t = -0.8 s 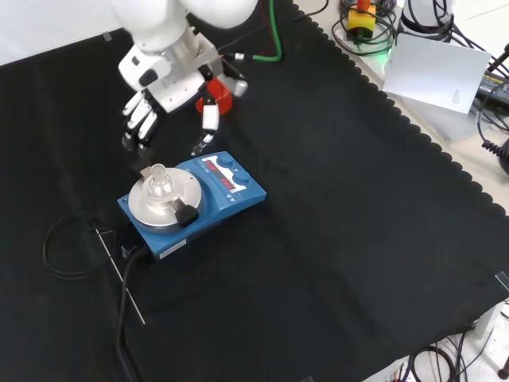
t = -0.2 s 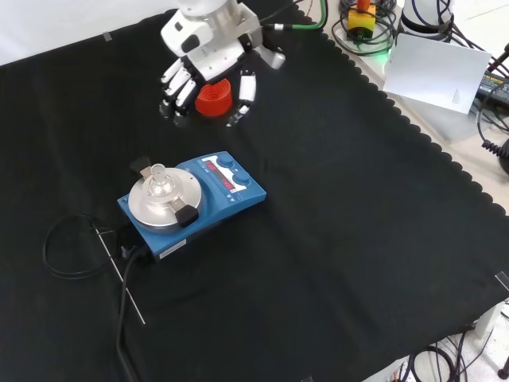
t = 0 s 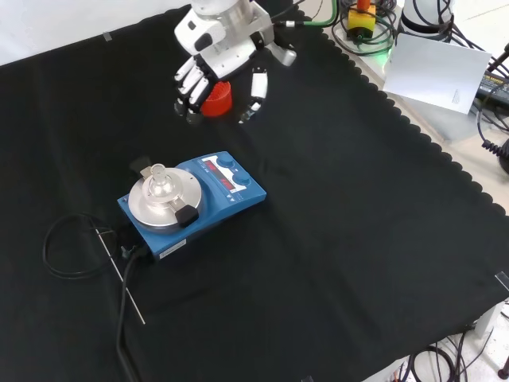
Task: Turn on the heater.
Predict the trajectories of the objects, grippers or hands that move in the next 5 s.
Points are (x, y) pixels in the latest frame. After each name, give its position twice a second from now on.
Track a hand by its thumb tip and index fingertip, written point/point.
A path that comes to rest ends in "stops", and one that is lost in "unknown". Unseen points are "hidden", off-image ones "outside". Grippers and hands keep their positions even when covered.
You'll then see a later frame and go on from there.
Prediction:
white five-fingered robot hand: (240, 122)/(193, 121) (261, 126)/(212, 127) (269, 136)/(222, 142) (273, 143)/(231, 156) (274, 145)/(237, 168) (276, 143)/(238, 170) (278, 141)/(240, 169) (279, 142)/(241, 171) (279, 144)/(241, 173) stops

